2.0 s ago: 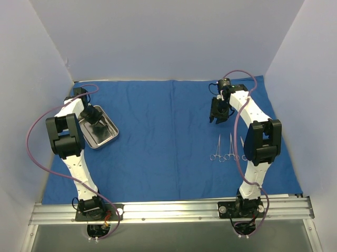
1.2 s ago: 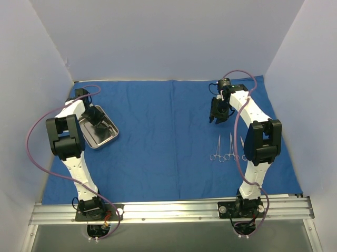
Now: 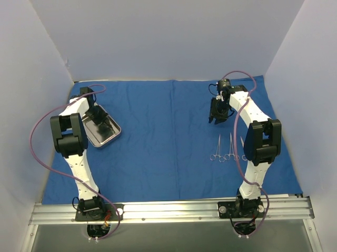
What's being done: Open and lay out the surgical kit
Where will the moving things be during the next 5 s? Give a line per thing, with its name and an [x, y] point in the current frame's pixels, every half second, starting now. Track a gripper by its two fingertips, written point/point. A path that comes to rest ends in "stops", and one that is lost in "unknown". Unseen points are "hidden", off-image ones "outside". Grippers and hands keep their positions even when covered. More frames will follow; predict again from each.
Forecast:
steel tweezers: [107, 123] [106, 121] [118, 116] [148, 107] [157, 111] [159, 111] [160, 112] [169, 119] [185, 130] [194, 136] [194, 142]
robot's left gripper: [111, 126]/[111, 126] [109, 127]/[109, 127] [110, 117]/[110, 117] [152, 113]/[152, 113] [159, 115]/[159, 115] [159, 115]/[159, 115] [161, 115]/[161, 115] [142, 119]/[145, 117] [116, 130]/[120, 127] [108, 129]/[112, 126] [99, 130]/[103, 128]
robot's right gripper: [210, 122]/[214, 123] [210, 123]/[213, 124] [201, 118]/[206, 119] [159, 110]/[164, 113] [159, 104]/[161, 106] [159, 108]/[161, 110] [157, 111]/[157, 111] [164, 117]/[164, 117] [185, 129]/[186, 129] [194, 139]/[195, 139] [194, 141]/[194, 141]

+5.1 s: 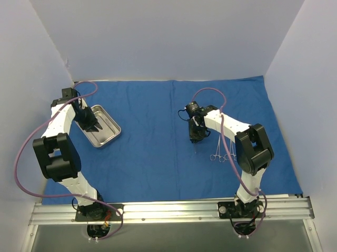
steel tweezers: [194, 143] [198, 145] [201, 147] stops
robot's left gripper: [99, 131]/[102, 128] [99, 131]/[102, 129] [100, 131]/[103, 129] [100, 132]/[104, 129] [98, 127]/[103, 123] [104, 127]/[109, 124] [108, 131]/[114, 128] [113, 131]/[117, 129] [117, 131]/[117, 131] [116, 127]/[116, 127] [118, 127]/[118, 127]
robot's right gripper: [193, 142]/[193, 142] [196, 144]/[196, 144] [201, 148]/[201, 148] [200, 148]/[203, 148] [198, 134]/[203, 134] [206, 116]/[212, 116] [209, 116]/[215, 117] [212, 118]/[217, 119] stops

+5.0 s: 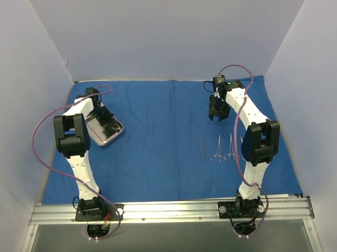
steel scalpel handle: [111, 123] [111, 123] [110, 123] [110, 123] [110, 123] [110, 123] [110, 123] [110, 123] [110, 123] [117, 117] [129, 108]
robot's left gripper: [118, 127]/[118, 127] [118, 129]/[118, 129] [115, 129]/[115, 129] [111, 128]/[114, 126] [108, 130]/[113, 127] [109, 133]/[114, 131] [109, 134]/[113, 132] [110, 134]/[113, 133] [111, 134]/[111, 134] [109, 127]/[109, 127] [137, 121]/[137, 121]
robot's right gripper: [212, 120]/[217, 120] [211, 120]/[216, 121] [210, 120]/[215, 121] [210, 121]/[215, 121] [209, 121]/[214, 121] [210, 121]/[215, 121] [210, 121]/[215, 121] [209, 121]/[215, 121] [209, 121]/[214, 121] [207, 117]/[212, 117] [178, 109]/[185, 110]

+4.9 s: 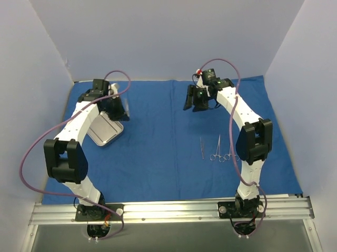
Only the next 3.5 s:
steel scalpel handle: [127, 108] [141, 113] [155, 118] [158, 120] [164, 124] [184, 145] [190, 150] [190, 150]
robot's left gripper: [130, 119]/[130, 119] [157, 127]/[157, 127] [157, 129]/[157, 129] [159, 131]/[159, 131] [157, 132]/[161, 131] [145, 134]/[151, 131] [144, 133]/[149, 131] [140, 134]/[146, 131]
robot's right gripper: [184, 109]/[191, 111] [163, 108]/[169, 111] [160, 111]/[165, 113] [157, 115]/[160, 116] [158, 118]/[158, 118] [187, 146]/[187, 146] [188, 147]/[188, 147] [183, 143]/[193, 144]

